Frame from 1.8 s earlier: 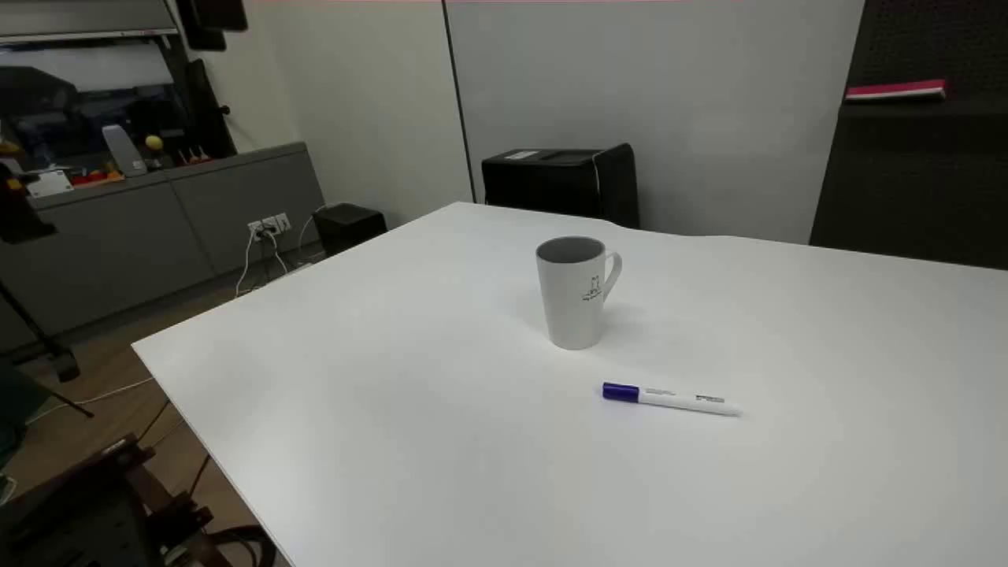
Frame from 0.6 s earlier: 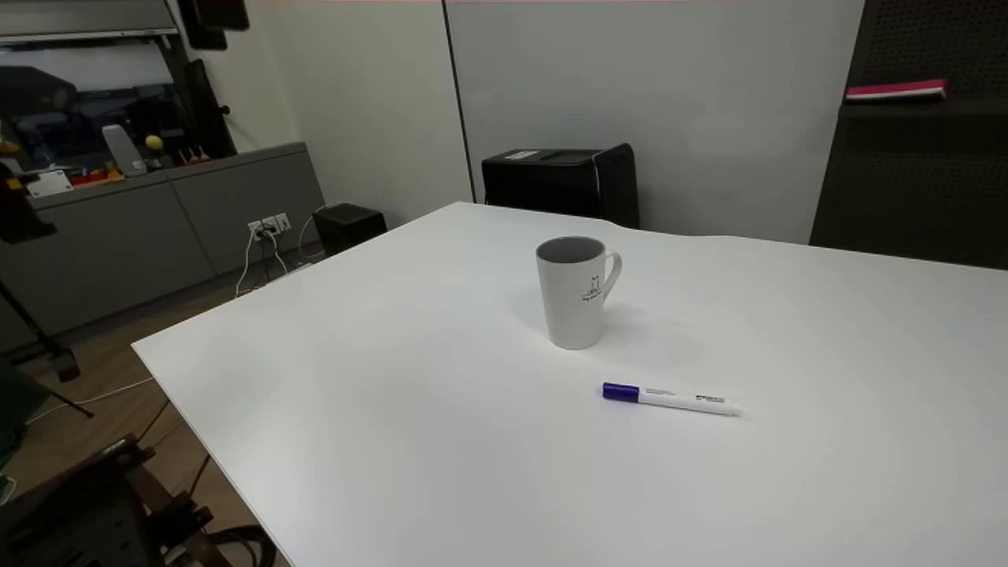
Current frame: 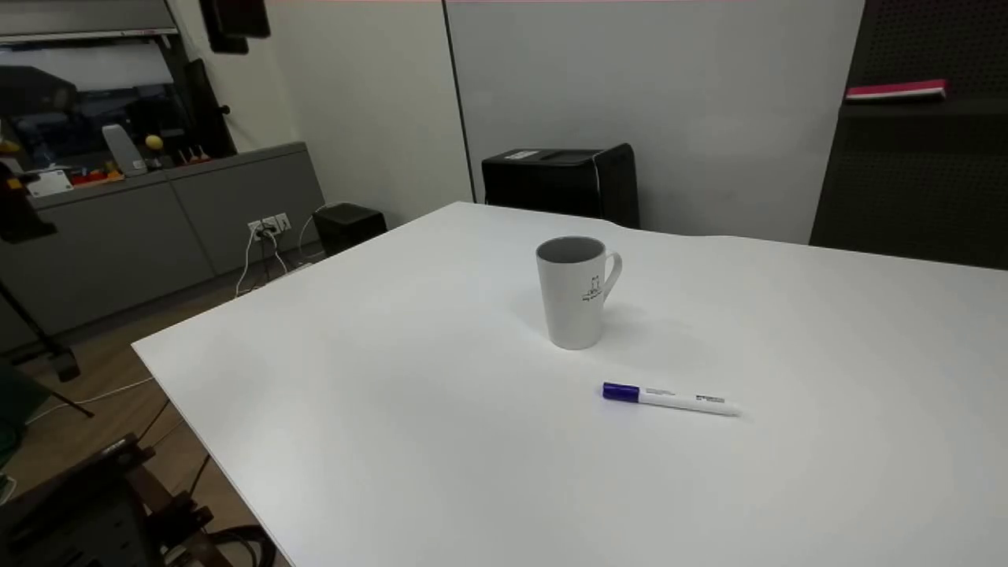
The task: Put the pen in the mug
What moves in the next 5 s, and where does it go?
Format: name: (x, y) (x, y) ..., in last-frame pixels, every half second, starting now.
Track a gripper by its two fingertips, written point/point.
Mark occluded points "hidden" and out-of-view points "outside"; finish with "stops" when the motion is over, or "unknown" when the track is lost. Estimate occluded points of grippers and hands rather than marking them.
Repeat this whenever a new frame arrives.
gripper: (250, 33)/(233, 49) (411, 28)/(380, 35) (601, 29)/(550, 27) (710, 78)/(655, 69) (753, 176)/(704, 152) (744, 229)/(699, 199) (744, 232)/(699, 202) (732, 306)/(692, 269) (744, 358)/(707, 314) (731, 392)/(704, 343) (712, 405)/(694, 355)

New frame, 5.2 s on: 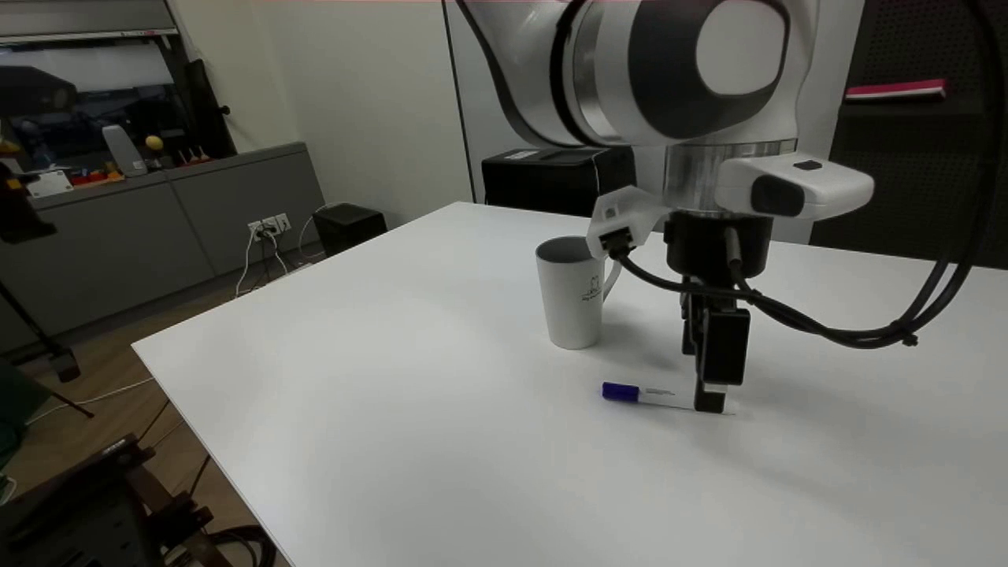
white marker pen with blue cap: (669, 400) (669, 400) (669, 400) (669, 403) (675, 407) (682, 382) (677, 310) (671, 247) (666, 225) (660, 202) (648, 194)
gripper: (708, 408)/(694, 356) (697, 421)/(688, 365) (689, 449)/(681, 392) (689, 432)/(683, 398) (700, 418)/(698, 407) (712, 406)/(709, 395) (712, 317)/(709, 309) (694, 247)/(689, 242) (684, 212)/(678, 208) (695, 186)/(689, 182) (669, 189)/(663, 185)

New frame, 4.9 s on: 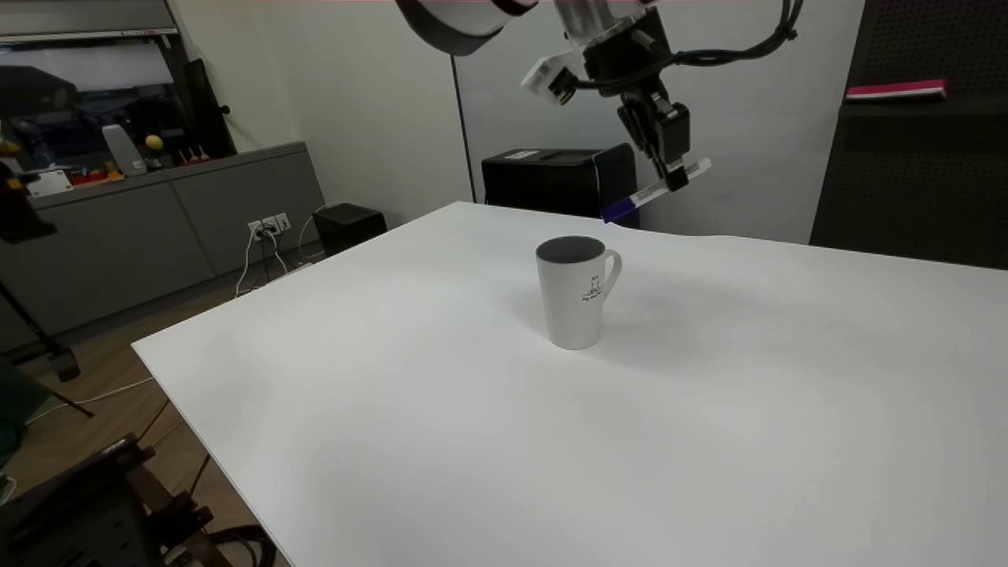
white marker pen with blue cap: (655, 191) (631, 202) (619, 214) (609, 222) (605, 224) (601, 232) (598, 241) (602, 239) (621, 216) (617, 225) (613, 233)
gripper: (678, 186)/(671, 182) (653, 196)/(647, 193) (640, 206)/(634, 203) (631, 214)/(625, 210) (625, 214)/(620, 210) (609, 223)/(604, 219) (595, 236)/(590, 232) (628, 235)/(623, 231) (641, 208)/(636, 205) (641, 208)/(637, 204) (635, 228)/(631, 224)

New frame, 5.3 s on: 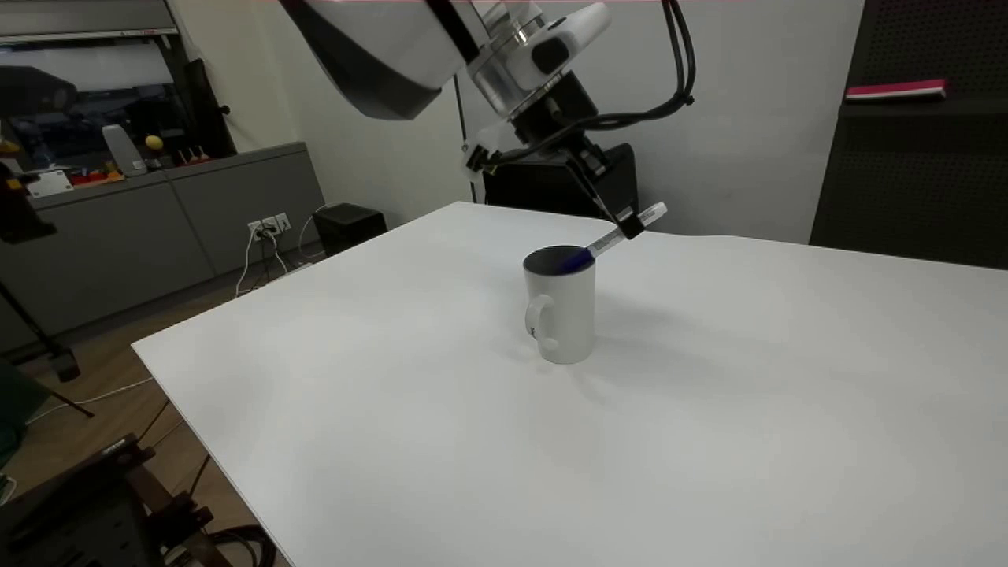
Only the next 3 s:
white marker pen with blue cap: (611, 238) (590, 249) (576, 261) (564, 304) stops
gripper: (634, 231)/(630, 228) (610, 243)/(607, 239) (598, 250)/(593, 245) (596, 252)/(583, 239) (579, 215)/(562, 202) (548, 204)/(520, 191) (584, 197)/(532, 187)

